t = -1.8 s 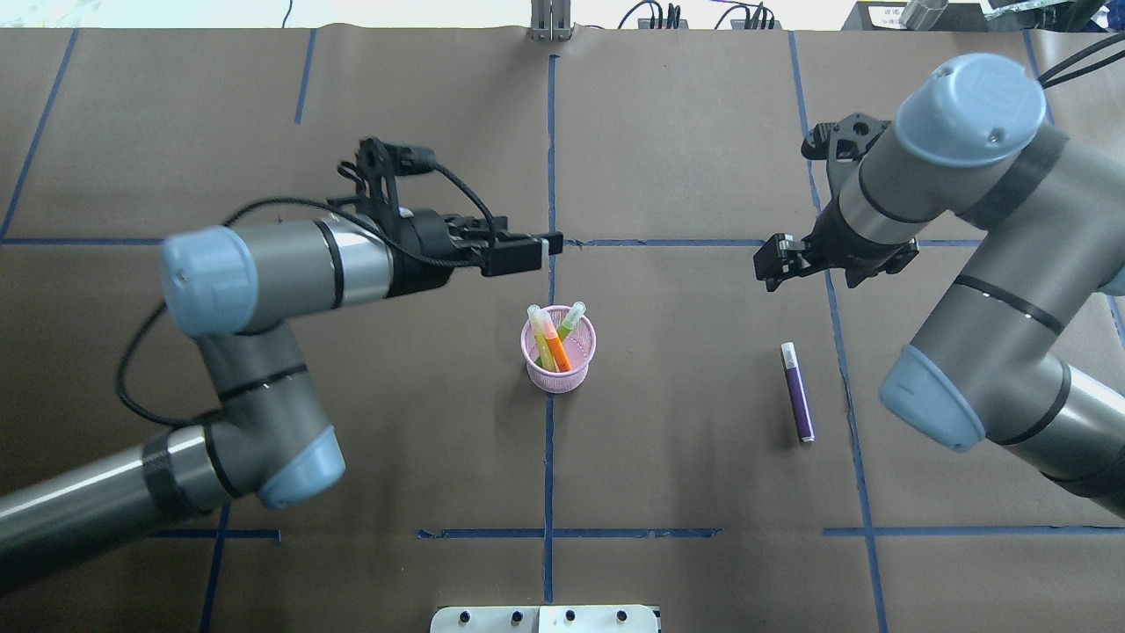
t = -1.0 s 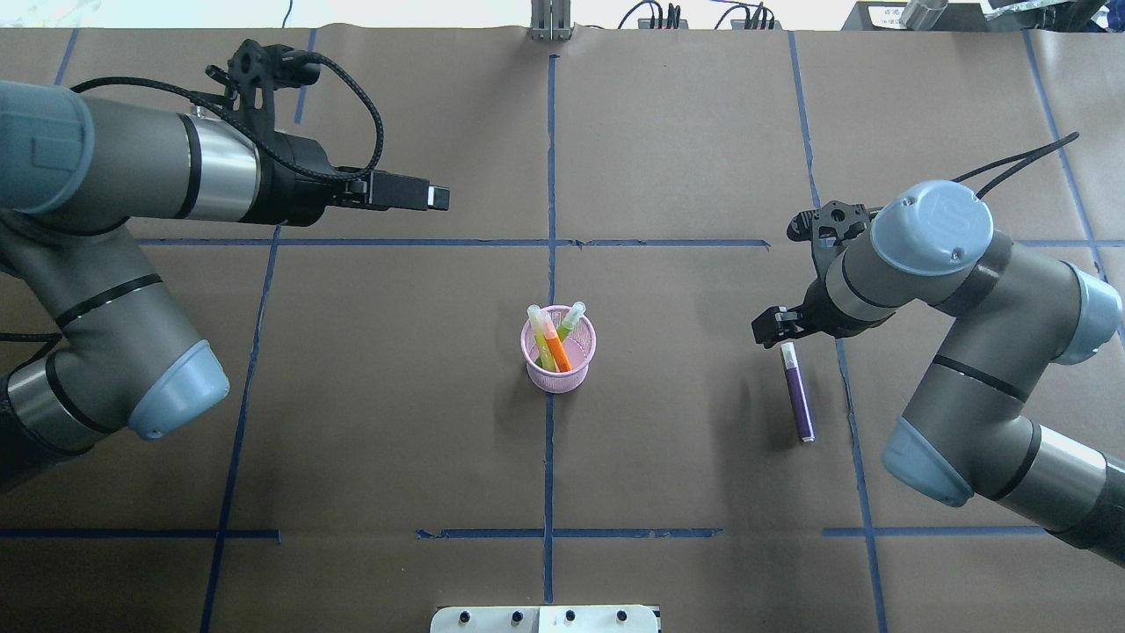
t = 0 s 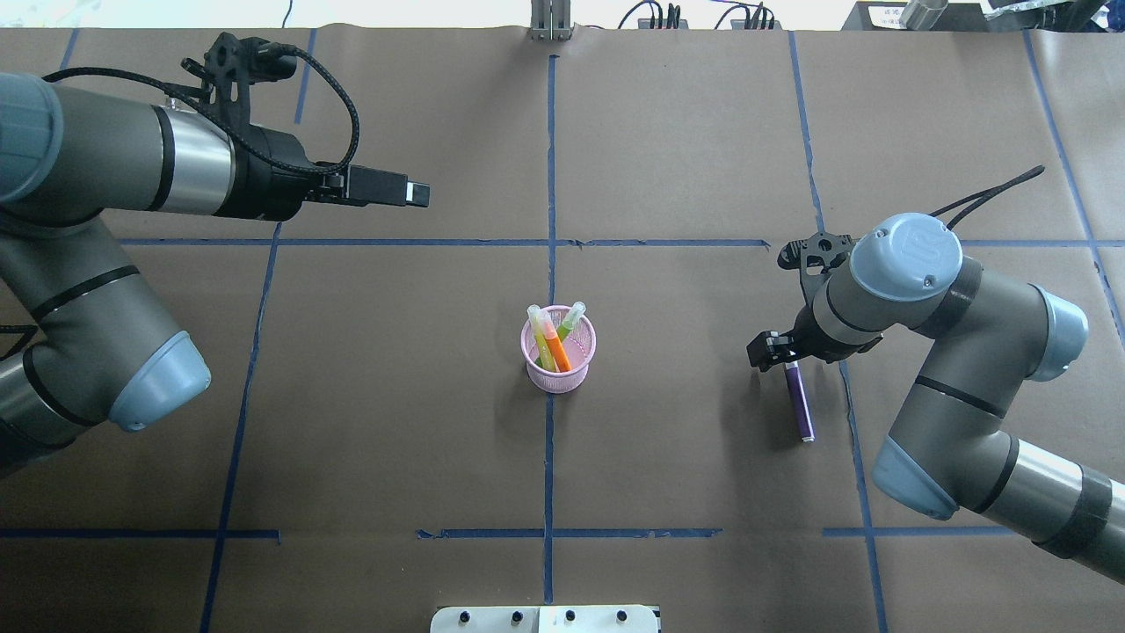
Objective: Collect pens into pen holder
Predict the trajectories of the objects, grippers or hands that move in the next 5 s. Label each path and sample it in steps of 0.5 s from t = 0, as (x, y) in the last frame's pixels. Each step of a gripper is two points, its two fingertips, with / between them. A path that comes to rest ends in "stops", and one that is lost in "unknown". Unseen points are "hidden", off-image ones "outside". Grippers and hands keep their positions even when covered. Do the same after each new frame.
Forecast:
purple pen: (798, 392) (798, 392) (798, 392) (795, 390) (791, 387) (766, 334) (709, 252) (618, 225) (580, 264) (568, 290) (564, 300)
robot's left gripper: (371, 191)/(426, 196) (371, 191)/(426, 195) (372, 191)/(426, 195) (372, 191)/(426, 195) (370, 194)/(424, 199) (363, 196)/(417, 201) (303, 182)/(359, 187) (229, 170)/(285, 184) (193, 170)/(249, 188) (186, 175)/(242, 193) (184, 176)/(240, 194)
robot's right gripper: (764, 364)/(823, 356) (770, 368)/(822, 361) (776, 370)/(810, 366) (779, 369)/(801, 366) (776, 362)/(788, 361) (753, 308)/(766, 306) (684, 206)/(698, 206) (604, 193)/(618, 191) (566, 239)/(580, 234) (553, 267)/(566, 261) (550, 277)/(562, 272)

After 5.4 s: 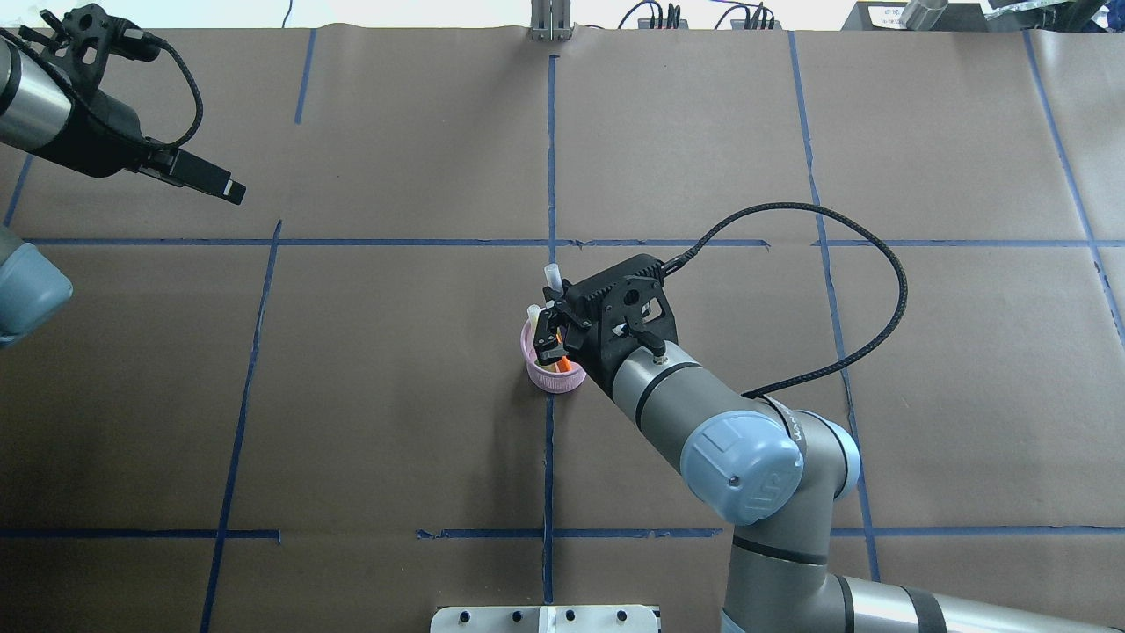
purple pen: (562, 313) (561, 318) (557, 334) stops
robot's left gripper: (184, 177)/(240, 196) (184, 178)/(240, 196) (181, 177)/(237, 196) (129, 154)/(186, 173) (3, 120)/(69, 139) outside outside outside outside outside outside
robot's right gripper: (549, 291)/(562, 285) (535, 300)/(568, 285) (517, 307)/(586, 274) (595, 259)/(667, 226) (791, 192)/(873, 176) (1007, 175)/(1088, 161) outside outside outside outside outside

